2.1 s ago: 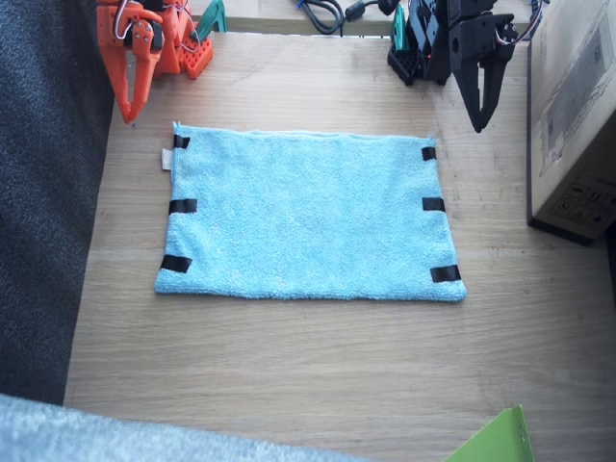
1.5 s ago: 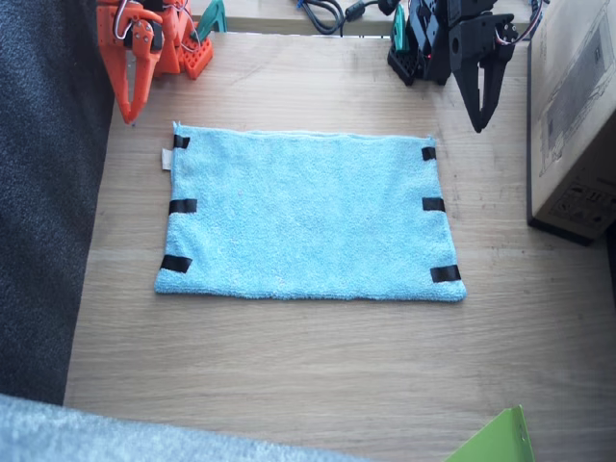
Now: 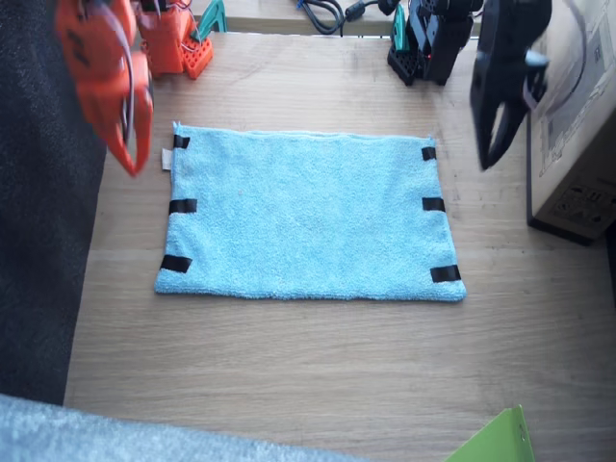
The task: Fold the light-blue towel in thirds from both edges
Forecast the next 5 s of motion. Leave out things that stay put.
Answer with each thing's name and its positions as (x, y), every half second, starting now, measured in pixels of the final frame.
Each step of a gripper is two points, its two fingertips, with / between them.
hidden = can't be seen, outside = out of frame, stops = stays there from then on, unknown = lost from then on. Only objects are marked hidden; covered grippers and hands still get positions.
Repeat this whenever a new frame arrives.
left gripper: (133, 175)/(138, 171) (146, 177)/(159, 172) (159, 180)/(180, 173) (165, 184)/(186, 176) (168, 189)/(189, 180) (170, 190)/(191, 182) (170, 190)/(191, 182) (170, 190)/(191, 182) (170, 189)/(191, 181) (171, 184)/(190, 176) (174, 181)/(187, 175)
right gripper: (483, 170)/(489, 167) (470, 166)/(483, 164) (457, 162)/(478, 162) (453, 159)/(475, 160) (452, 157)/(474, 159) (443, 160)/(466, 163) (432, 168)/(455, 172) (430, 176)/(453, 181) (425, 177)/(446, 182) (426, 178)/(443, 181) (426, 178)/(434, 176)

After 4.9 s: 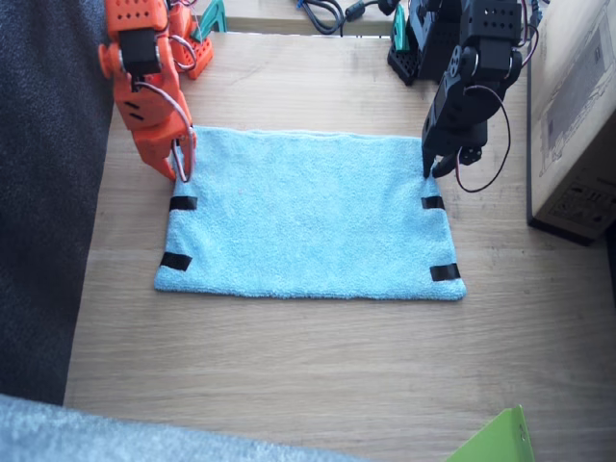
light-blue towel: (307, 214) (306, 214) (309, 215) (317, 215) (328, 216) (333, 215) (339, 214) (342, 213) (337, 213) (327, 214) (319, 214)
left gripper: (174, 181)/(187, 175) (173, 179)/(186, 174) (182, 166)/(190, 161) (210, 153)/(216, 146) (232, 153)/(238, 144) (220, 163)/(231, 153) (208, 174)/(224, 162) (199, 181)/(220, 166) (198, 181)/(221, 164) (196, 177)/(220, 162) (193, 175)/(217, 162)
right gripper: (426, 178)/(434, 176) (425, 178)/(433, 176) (425, 178)/(433, 177) (425, 179)/(433, 177) (425, 177)/(433, 175) (424, 171)/(431, 169) (422, 166)/(430, 164) (419, 158)/(427, 156) (403, 146)/(412, 146) (375, 140)/(383, 142) (350, 142)/(359, 150)

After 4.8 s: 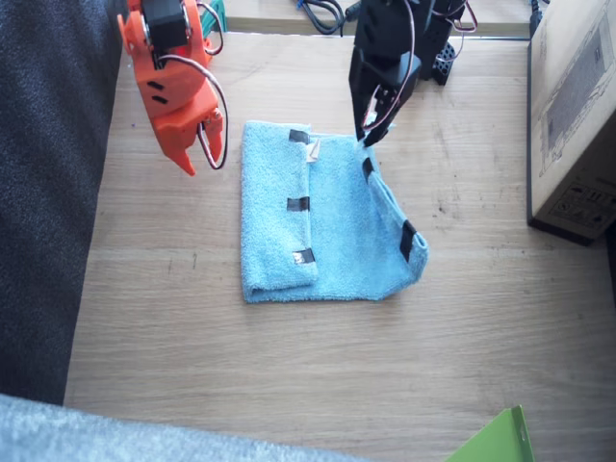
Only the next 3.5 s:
light-blue towel: (321, 215) (316, 213) (310, 212) stops
left gripper: (192, 175)/(217, 162) (194, 175)/(217, 162) (195, 175)/(218, 162) (162, 157)/(178, 149) (121, 134)/(128, 132) (122, 127)/(127, 125) (120, 123)/(128, 121) (114, 121)/(120, 119)
right gripper: (359, 142)/(366, 145) (337, 142)/(349, 158) (315, 142)/(332, 171) (381, 139)/(393, 156) (469, 134)/(475, 133) (484, 130)/(489, 125) stops

